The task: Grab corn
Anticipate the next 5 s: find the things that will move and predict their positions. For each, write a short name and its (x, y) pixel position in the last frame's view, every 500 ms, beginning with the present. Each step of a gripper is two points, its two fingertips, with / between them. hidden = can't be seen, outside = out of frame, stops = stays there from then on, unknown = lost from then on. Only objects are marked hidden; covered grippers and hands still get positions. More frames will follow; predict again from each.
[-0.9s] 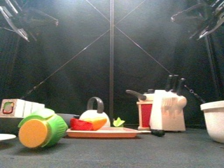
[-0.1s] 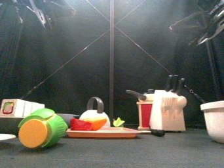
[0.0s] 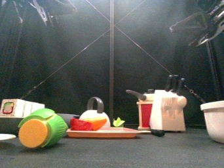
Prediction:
toy corn with green husk: (43, 128) (43, 128) (43, 128) (43, 128) (43, 128) (43, 128) (43, 128) (45, 128) (48, 128) (51, 128) (52, 128)
left gripper: (53, 27)/(76, 11) (55, 33)/(76, 27) (55, 44)/(80, 38) (53, 59)/(81, 50) (47, 78)/(80, 67) (39, 97)/(76, 89) (32, 113)/(70, 107) (34, 120)/(76, 114) (41, 121)/(85, 113) (48, 122)/(94, 112) (48, 123)/(99, 112)
right gripper: (171, 29)/(189, 45) (172, 29)/(190, 46) (172, 30)/(190, 47) (173, 32)/(191, 47) (173, 33)/(191, 47) (173, 33)/(190, 47) (173, 33)/(190, 47) (173, 33)/(190, 47) stops

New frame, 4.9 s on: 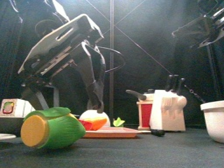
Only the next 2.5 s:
toy corn with green husk: (53, 128) (51, 129) (48, 130) (55, 129) (58, 129) (68, 118)
left gripper: (50, 123)/(99, 112) (39, 126)/(98, 112) (39, 129)/(85, 121) (50, 127)/(87, 121) (54, 126)/(89, 119) (64, 116)/(96, 109)

